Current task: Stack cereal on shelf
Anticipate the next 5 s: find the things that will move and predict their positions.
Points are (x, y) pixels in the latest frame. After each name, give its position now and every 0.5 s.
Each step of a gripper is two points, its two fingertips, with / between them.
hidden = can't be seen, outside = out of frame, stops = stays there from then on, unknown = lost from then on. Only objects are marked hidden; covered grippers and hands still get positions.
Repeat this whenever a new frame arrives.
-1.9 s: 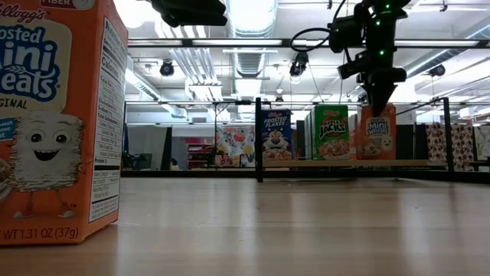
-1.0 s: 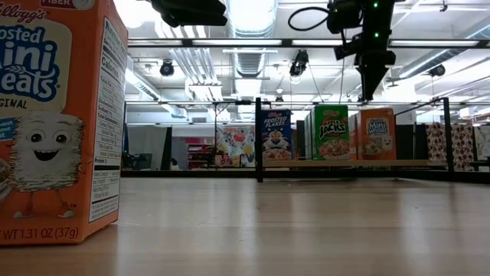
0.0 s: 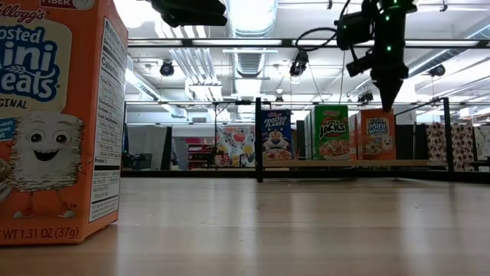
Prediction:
robot's left gripper: (225, 20)/(224, 10) (225, 20)/(224, 10) (225, 20)/(224, 10) (225, 20)/(224, 10) (225, 21)/(223, 11) (225, 22)/(224, 10) (223, 21)/(223, 5) outside outside outside outside
robot's right gripper: (387, 112)/(386, 112) (392, 118)/(392, 118) (390, 117)/(390, 117) (392, 116)/(392, 116) (372, 96)/(372, 96) (341, 52)/(341, 52) (330, 36)/(330, 36) (318, 14)/(318, 14) (311, 25)/(311, 25) (284, 22)/(284, 22) outside

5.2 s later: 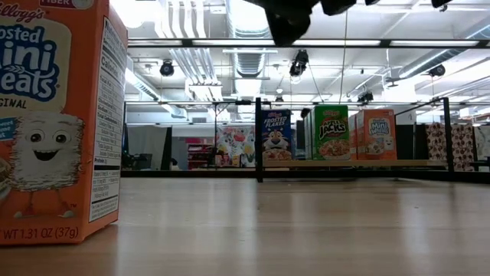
orange Mini-Wheats cereal box: (40, 115) (40, 115) (54, 115) (90, 117) (113, 116) (117, 116) (122, 115) (170, 108) (316, 79) (367, 75) (387, 94)
robot's left gripper: outside outside outside (13, 35)/(5, 32) (48, 21)/(44, 17) (32, 9)/(26, 4) (29, 4)/outside outside outside outside outside
robot's right gripper: outside outside outside outside outside (135, 29)/(147, 62) (137, 16)/(142, 42) (176, 28)/(173, 44) (319, 15)/(306, 27) (368, 44)/(362, 49) (390, 73)/(389, 74)

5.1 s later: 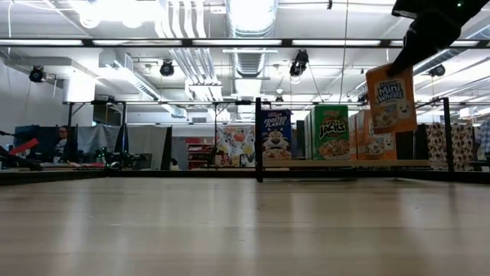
orange Mini-Wheats cereal box: (391, 98) (390, 113) (381, 126) (381, 128) (381, 130) (381, 131) (382, 131) (382, 131) (384, 131) stops
robot's right gripper: (389, 75)/(388, 75) (383, 93)/(384, 91) (372, 104)/(373, 102) (369, 109)/(370, 106) (370, 110)/(371, 105) (370, 105)/(371, 100) (357, 82)/(358, 82) (350, 99)/(350, 99) (360, 108)/(360, 108) (363, 105)/(363, 105) (364, 95)/(364, 95)

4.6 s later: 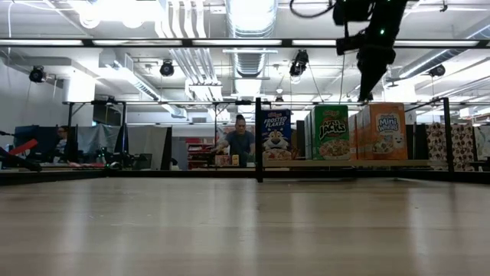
robot's right gripper: (362, 100)/(362, 100) (361, 100)/(361, 100) (363, 108)/(363, 108) (352, 72)/(352, 72) (393, 76)/(393, 76) (405, 87)/(405, 87) (407, 103)/(408, 103) (397, 99)/(397, 99) (366, 88)/(366, 88) (362, 101)/(362, 101) (364, 104)/(364, 104)

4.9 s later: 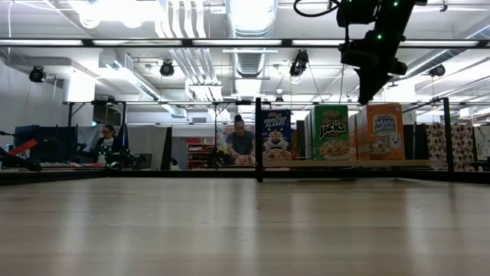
robot's right gripper: (362, 103)/(363, 103) (365, 104)/(365, 104) (366, 104)/(366, 104) (361, 106)/(361, 106) (363, 107)/(363, 107) (365, 106)/(365, 106) (350, 73)/(350, 73) (348, 31)/(348, 31) (360, 18)/(360, 18) stops

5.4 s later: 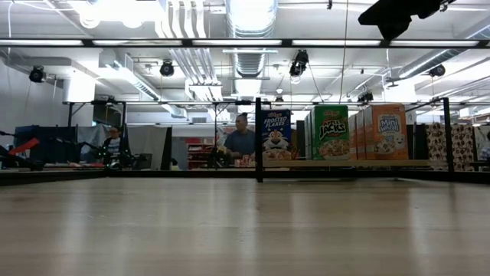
blue Frosted Flakes cereal box: hidden hidden hidden (238, 15) (273, 69) (292, 106) (286, 119) (283, 127) (280, 131) stops
robot's left gripper: outside outside (21, 16)/(39, 4) outside (276, 42)/(278, 43) (286, 86)/(288, 88) (281, 96)/(282, 98) (278, 108)/(278, 109) (277, 108)/(277, 110) (278, 103)/(279, 106) (284, 72)/(286, 72)
robot's right gripper: (362, 19)/(361, 19) (363, 21)/(362, 21) (375, 34)/(375, 34) (385, 34)/(385, 35) (388, 41)/(387, 41) (386, 35)/(386, 36) (384, 22)/(383, 22) (383, 19)/(383, 20) stops

